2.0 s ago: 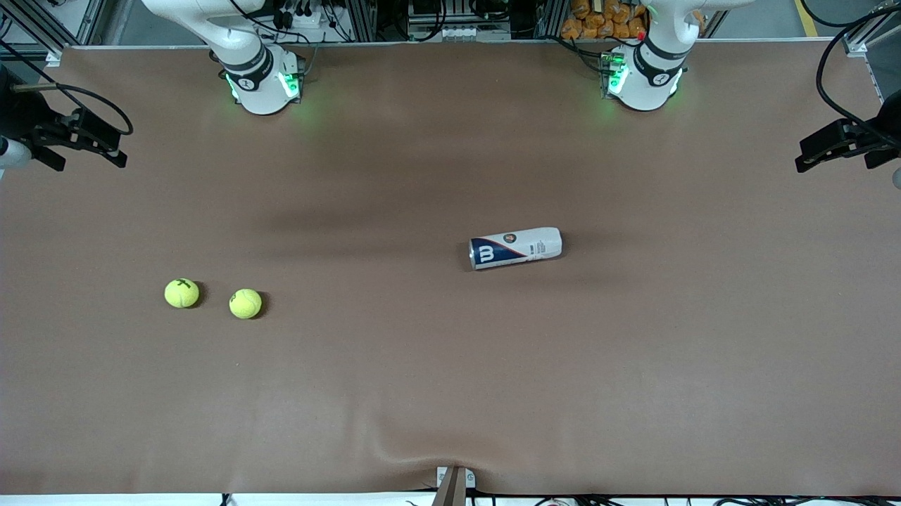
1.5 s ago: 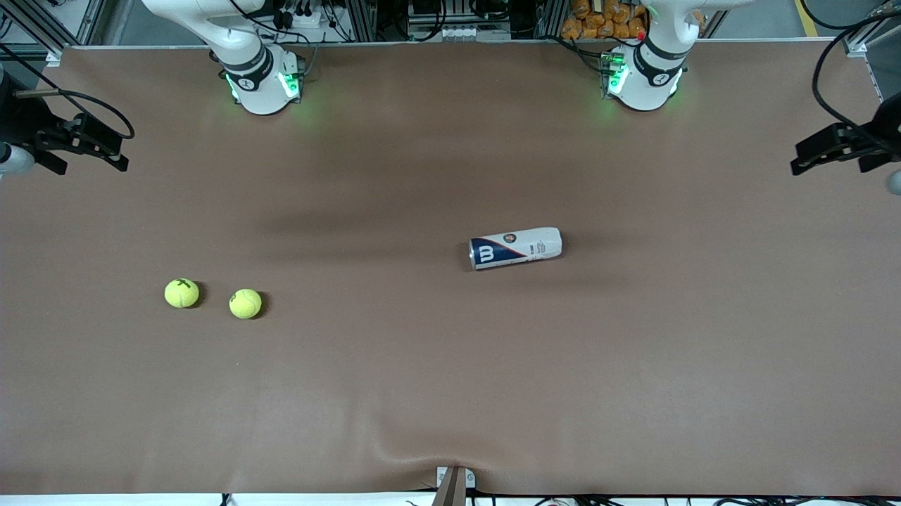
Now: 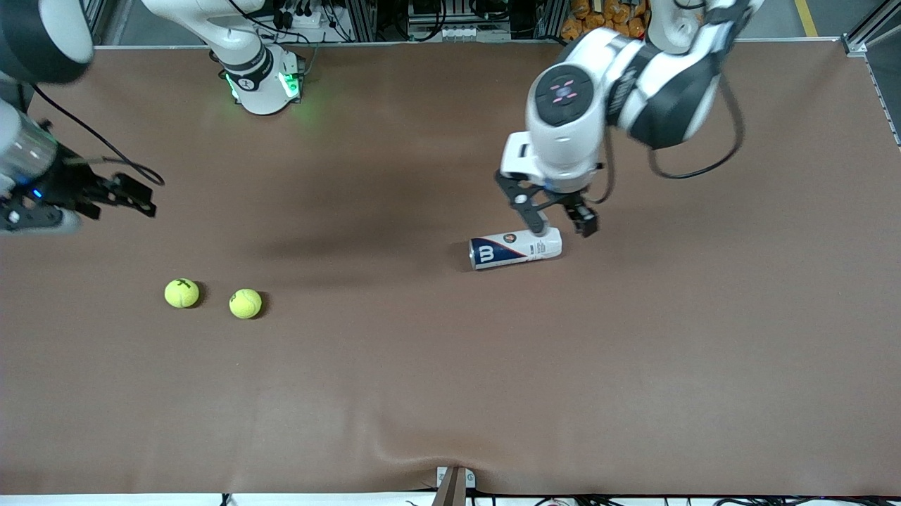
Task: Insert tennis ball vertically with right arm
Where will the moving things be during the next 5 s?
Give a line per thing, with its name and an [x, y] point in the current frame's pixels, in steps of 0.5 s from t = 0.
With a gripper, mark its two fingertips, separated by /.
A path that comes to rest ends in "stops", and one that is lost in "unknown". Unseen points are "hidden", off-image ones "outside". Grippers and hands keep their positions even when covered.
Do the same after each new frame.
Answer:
robot's left gripper: [550, 193]/[577, 228] [522, 207]/[543, 238] [518, 219]/[535, 248] [513, 230]/[529, 259] [511, 233]/[526, 263] [506, 240]/[521, 270] stops
robot's right gripper: [103, 216]/[154, 214] [137, 256]/[184, 253] [159, 275]/[203, 273] [177, 291]/[218, 290] [194, 297]/[233, 297] [203, 299]/[240, 299] [213, 300]/[250, 301] [219, 303]/[255, 303] [221, 304]/[257, 304] [229, 302]/[259, 302] [231, 303]/[256, 303]

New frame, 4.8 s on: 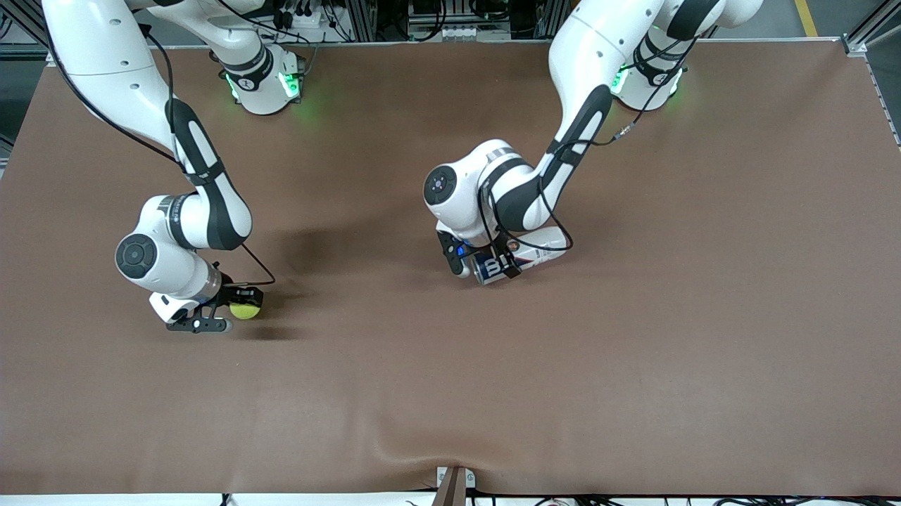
white and blue tennis ball can: [520, 254] [513, 249] [481, 252] [449, 271] [417, 290] [404, 302] [408, 310] stops
yellow tennis ball: [245, 304] [234, 298] [210, 287] [210, 288] [211, 289] [230, 302] [266, 315] [308, 319] [344, 319] [368, 314] [393, 308]
robot's left gripper: [505, 247]/[517, 270] [498, 241]/[512, 265] [466, 242]/[484, 267] [430, 268]/[455, 291] [396, 288]/[425, 310] [384, 295]/[411, 317] [393, 305]/[418, 327] stops
robot's right gripper: [232, 302]/[257, 303] [223, 297]/[249, 297] [196, 285]/[225, 284] [194, 282]/[226, 286] [196, 283]/[228, 291] [217, 294]/[245, 308] [255, 305]/[278, 324] [302, 312]/[322, 333] [341, 306]/[358, 328] [378, 297]/[393, 320] [396, 293]/[412, 314]

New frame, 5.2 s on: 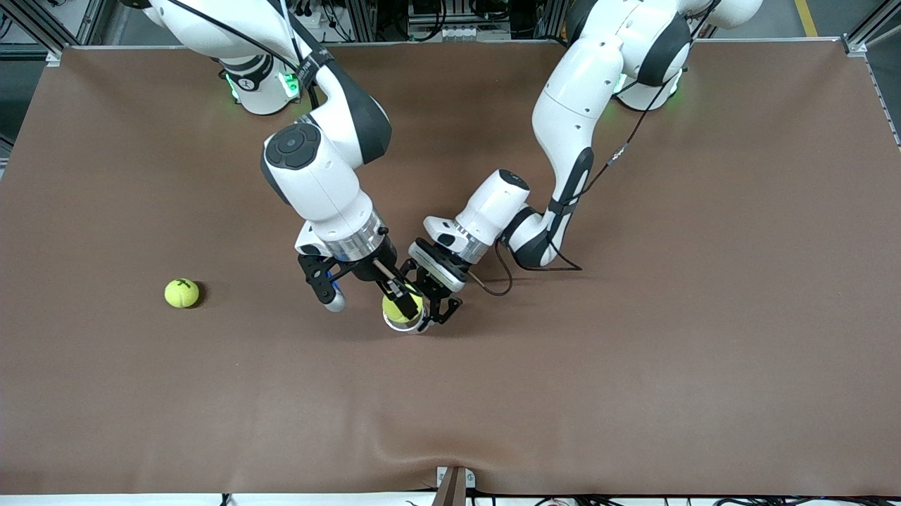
yellow tennis ball: [182, 292] [182, 292] [182, 292] [182, 292] [182, 292] [182, 292] [182, 292] [182, 292] [181, 292] [177, 288] [198, 280]
robot's right gripper: [396, 293]/[412, 314] [395, 295]/[411, 317] [389, 293]/[410, 321] [361, 288]/[388, 318] [186, 264]/[231, 278] [149, 280]/[190, 276] [159, 284]/[197, 276] [150, 293]/[189, 282] [162, 295]/[190, 287] [162, 291]/[188, 284] [177, 278]/[207, 279]

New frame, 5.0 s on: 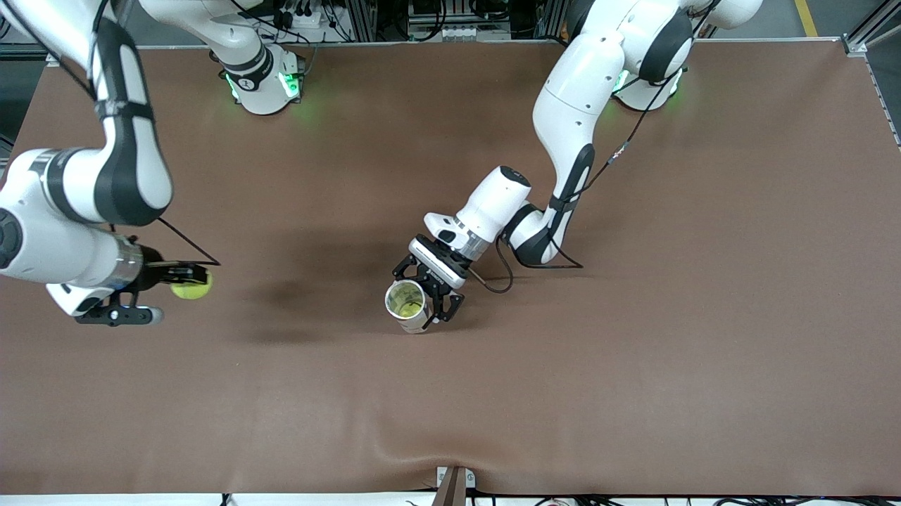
yellow tennis ball: [191, 281] [293, 271] [357, 285] [392, 300] [407, 296] stops
robot's left gripper: [392, 300]/[422, 328] [395, 298]/[425, 325] [396, 296]/[427, 324] [396, 296]/[427, 324] [396, 296]/[427, 324] [396, 296]/[427, 324] [396, 296]/[427, 324] [397, 295]/[428, 322] [404, 292]/[435, 318] [416, 283]/[447, 309] [434, 265]/[465, 289]
robot's right gripper: [174, 279]/[203, 279] [283, 261]/[309, 274] [351, 271]/[371, 289] [383, 290]/[402, 309] [398, 284]/[418, 301] [396, 280]/[417, 297] [390, 277]/[417, 300] [374, 273]/[403, 298] [282, 231]/[322, 252] [179, 189]/[227, 202] [98, 182]/[150, 186]

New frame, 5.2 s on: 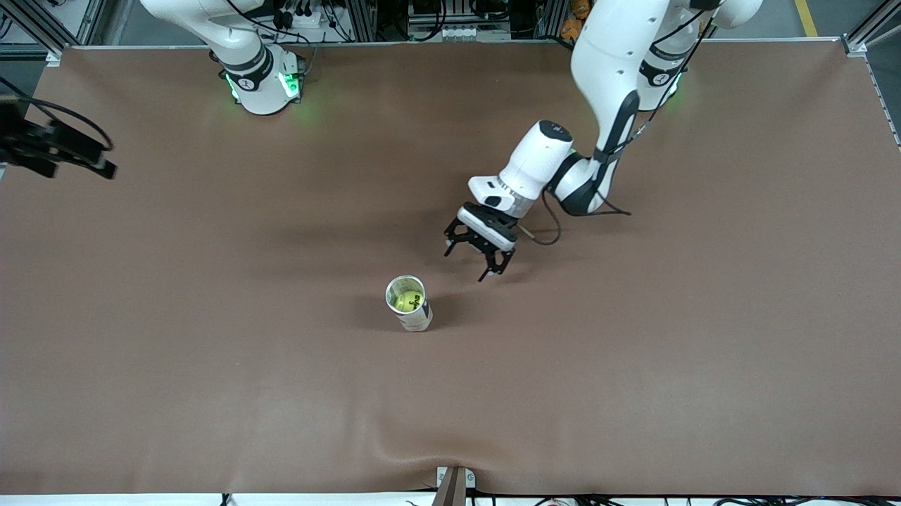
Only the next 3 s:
robot's left gripper: [446, 257]/[478, 280] [483, 256]/[520, 275] [517, 275]/[559, 289] [568, 286]/[616, 295] [690, 275]/[744, 274] [796, 223]/[853, 215] [826, 183]/[887, 174]
robot's right gripper: [60, 173]/[115, 174] [48, 166]/[104, 169] [65, 160]/[121, 159] stops

